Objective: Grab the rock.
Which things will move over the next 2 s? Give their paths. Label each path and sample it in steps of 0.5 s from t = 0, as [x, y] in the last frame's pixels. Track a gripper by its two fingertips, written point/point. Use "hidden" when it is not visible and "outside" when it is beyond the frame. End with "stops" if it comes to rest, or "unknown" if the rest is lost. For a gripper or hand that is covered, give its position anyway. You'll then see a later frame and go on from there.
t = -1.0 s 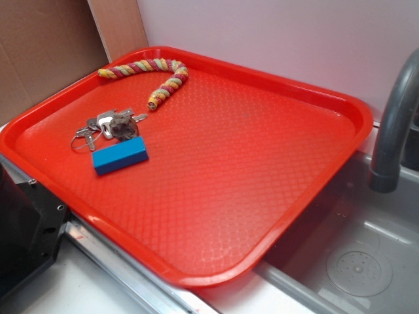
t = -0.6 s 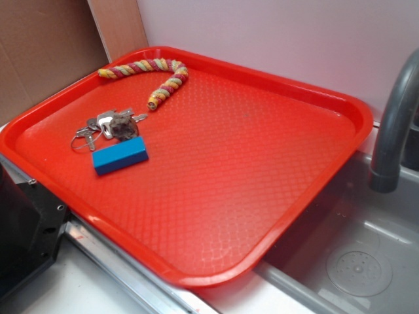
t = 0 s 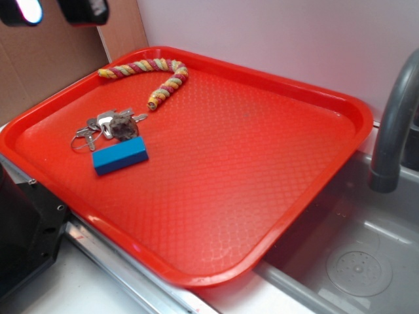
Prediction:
robot's right gripper: [37, 26]/[90, 26] [77, 65]/[129, 58] [100, 105]/[149, 99] [106, 134]/[153, 133] [110, 130]/[144, 129]

